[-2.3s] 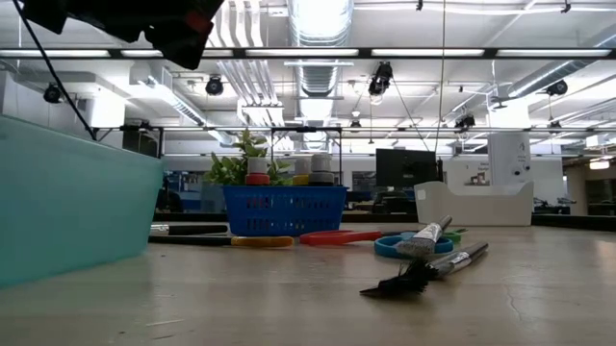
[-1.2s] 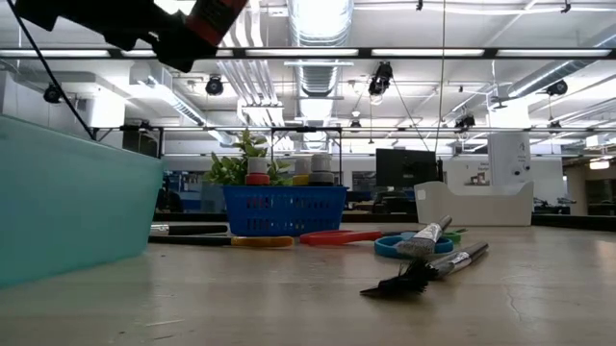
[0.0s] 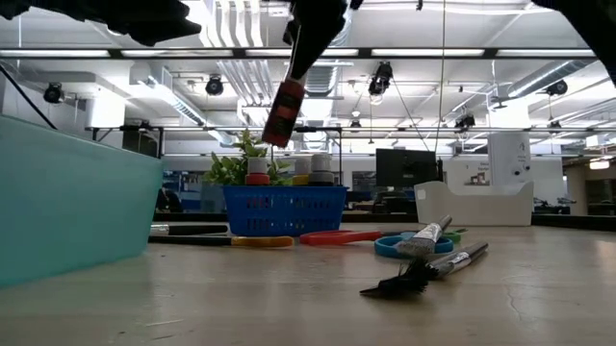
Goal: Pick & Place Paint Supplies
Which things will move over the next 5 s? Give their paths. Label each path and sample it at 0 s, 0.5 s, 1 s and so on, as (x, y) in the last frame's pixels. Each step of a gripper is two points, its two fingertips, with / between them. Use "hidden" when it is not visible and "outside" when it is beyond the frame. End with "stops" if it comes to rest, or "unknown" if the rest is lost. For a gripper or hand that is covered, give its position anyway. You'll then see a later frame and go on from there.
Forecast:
red paint bottle with white cap: (287, 104) (286, 137) (286, 169) (283, 182) (279, 188) stops
robot's left gripper: (201, 27)/(190, 12) (201, 29)/(189, 15) (201, 29)/(188, 14) (200, 30)/(188, 15) (200, 30)/(188, 16) (200, 30)/(188, 15) (201, 32)/(189, 17) (226, 31)/(202, 9) (254, 60)/(235, 54) (275, 101)/(257, 99) (285, 116)/(275, 110)
robot's right gripper: (295, 75)/(292, 79) (291, 108)/(288, 111) (290, 138)/(287, 139) (286, 147)/(283, 148) (284, 158)/(280, 159) (285, 153)/(277, 154) (289, 64)/(283, 76) (399, 11)/(371, 33) outside outside outside

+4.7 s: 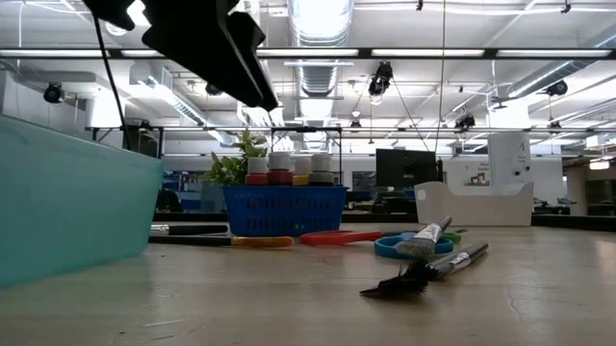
black and orange paintbrush: (207, 240) (207, 240) (207, 240) (207, 240) (207, 240) (207, 240) (207, 240) (211, 240) (261, 180) (211, 68) hidden
robot's left gripper: (273, 106)/(257, 103) (286, 139)/(278, 140) (297, 137)/(295, 139) (290, 146)/(285, 148) (278, 200)/(267, 210) (286, 217)/(278, 229) (279, 236)/(274, 245) (278, 248)/(277, 249) (352, 182)/(352, 182) (320, 28)/(320, 27) (156, 7)/(155, 6)

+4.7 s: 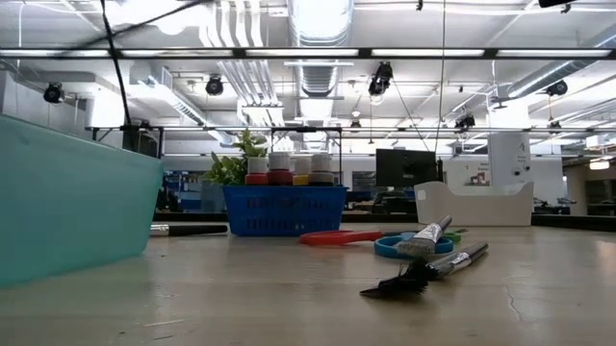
robot's left gripper: outside (107, 105)/(106, 105) (54, 187)/(28, 187) (154, 90)/(150, 86) (146, 140)/(154, 140) (98, 189)/(109, 192) (100, 206)/(112, 208) (98, 226)/(112, 228) (112, 228)/(117, 228) (149, 216)/(149, 216) (173, 160)/(173, 160)
robot's right gripper: outside outside outside outside outside outside outside outside outside outside outside/(528, 2)

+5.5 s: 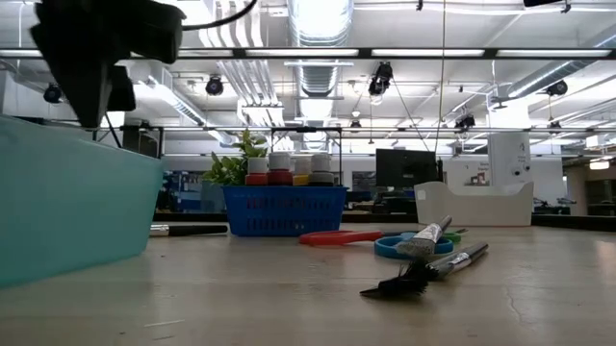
thick black-handled paintbrush: (166, 230) (166, 230) (166, 230) (166, 230) (166, 230) (165, 229) (165, 228) hidden (54, 115) (27, 111) hidden
robot's left gripper: (92, 129)/(92, 129) (39, 176)/(33, 168) (112, 135)/(106, 124) (128, 169)/(128, 167) (102, 218)/(100, 218) (100, 241)/(98, 243) (100, 231)/(100, 231) (86, 164)/(86, 164) outside outside outside
robot's right gripper: outside outside/(536, 9) stops

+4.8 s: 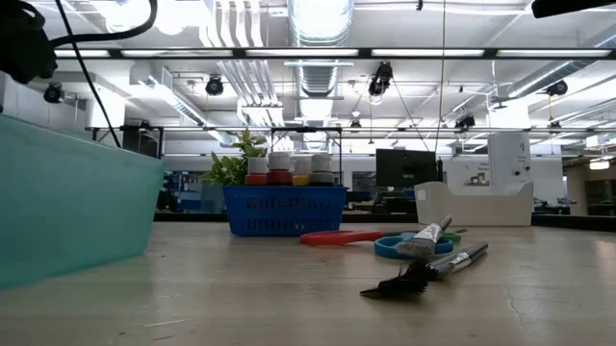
paintbrush with frayed black bristles: (420, 274) (420, 274) (420, 274) (420, 274) (420, 274) (420, 274) (402, 268) (395, 239) (403, 134) (412, 73) (420, 66)
large paintbrush with pale bristles: (426, 237) (426, 237) (426, 237) (426, 237) (426, 237) (426, 237) hidden (382, 232) stops
blue-handled scissors: (412, 245) (412, 245) (412, 245) (412, 245) (412, 245) (412, 245) (403, 245) (396, 244) stops
robot's left gripper: outside outside outside outside outside outside outside outside outside (252, 7)/outside outside
robot's right gripper: outside/(537, 11) outside/(537, 11) outside/(566, 18) outside/(528, 33) (597, 194)/(444, 180) (466, 317)/(342, 252) (377, 310)/(362, 300) (348, 250)/(348, 250) (351, 25)/(351, 25) outside outside

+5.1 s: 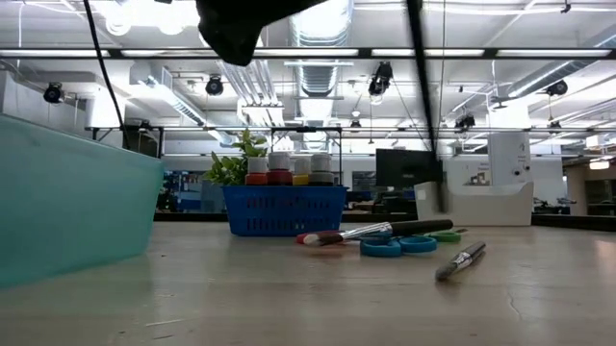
paintbrush with frayed black bristles: (422, 67) (375, 39) (383, 18) (539, 237) (579, 293) (582, 294) (584, 291) (585, 288) (587, 284) (590, 277) (591, 274)
robot's right gripper: outside outside outside outside outside (496, 39)/(478, 52) (530, 235)/(480, 227) outside/(507, 306) outside (577, 130)/(577, 130) outside

